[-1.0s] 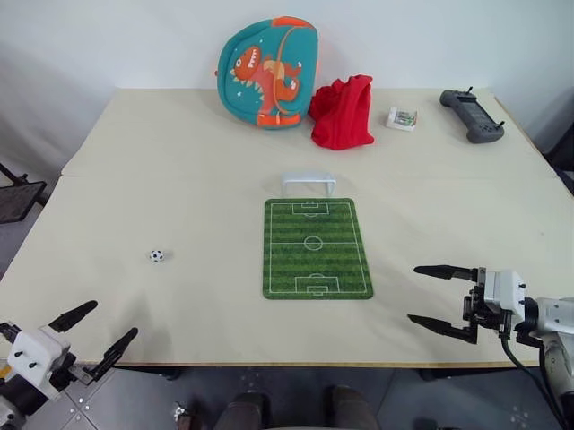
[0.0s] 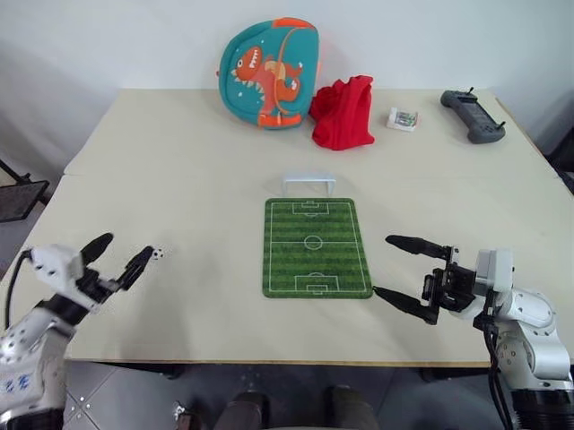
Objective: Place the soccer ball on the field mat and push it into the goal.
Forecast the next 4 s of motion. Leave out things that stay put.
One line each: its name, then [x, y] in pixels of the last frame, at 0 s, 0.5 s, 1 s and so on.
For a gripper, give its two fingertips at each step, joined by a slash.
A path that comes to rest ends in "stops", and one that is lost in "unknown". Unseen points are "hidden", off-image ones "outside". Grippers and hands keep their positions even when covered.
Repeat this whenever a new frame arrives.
small soccer ball: [156, 255] hidden [253, 259] [281, 265] [298, 273] [315, 280] [309, 281] [315, 280] [311, 258]
left gripper: [152, 247]/[112, 235] [201, 251]/[176, 238] [246, 262]/[235, 247] [293, 274]/[288, 257] [313, 283]/[308, 263] [333, 292]/[327, 269] [308, 292]/[302, 271] [330, 301]/[327, 295] [324, 269]/[321, 263]
right gripper: [372, 288]/[386, 239] [391, 295]/[401, 247] [417, 306]/[424, 261] [428, 311]/[435, 265] [416, 314]/[422, 267] [404, 318]/[410, 269] [401, 312]/[408, 263] [407, 317]/[414, 268] [404, 308]/[415, 261]

